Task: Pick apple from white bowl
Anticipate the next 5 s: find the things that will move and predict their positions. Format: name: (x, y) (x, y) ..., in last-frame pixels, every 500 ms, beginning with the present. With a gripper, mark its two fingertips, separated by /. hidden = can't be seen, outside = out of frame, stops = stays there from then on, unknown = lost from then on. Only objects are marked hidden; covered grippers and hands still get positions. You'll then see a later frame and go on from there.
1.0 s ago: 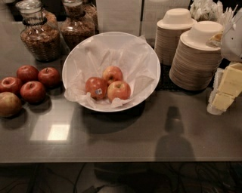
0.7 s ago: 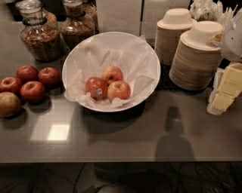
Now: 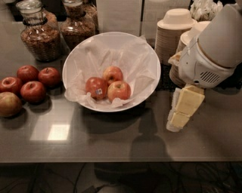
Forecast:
robot gripper with yellow fingers: (172, 129)/(169, 61) (157, 129)/(154, 61) (150, 128)/(147, 60) (128, 114)/(133, 53) (111, 103)/(123, 49) (108, 102)/(121, 54) (106, 102)/(120, 60) (104, 102)/(119, 64) (104, 101)/(118, 68) (109, 97)/(120, 79) (110, 96)/(122, 81)

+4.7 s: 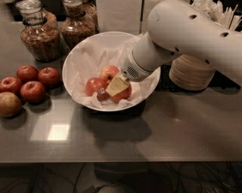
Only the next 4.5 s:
red-yellow apple: (120, 92) (121, 91) (121, 90) (121, 90) (121, 90) (121, 89) (121, 89) (122, 89) (123, 88) (123, 85)
robot gripper with yellow fingers: (110, 96)/(121, 81) (111, 96)/(122, 81) (111, 95)/(122, 81) (106, 101)/(120, 68) (109, 103)/(123, 64) (112, 104)/(126, 66) (111, 105)/(125, 67) (114, 101)/(124, 75) (116, 98)/(125, 79) (117, 94)/(125, 77)

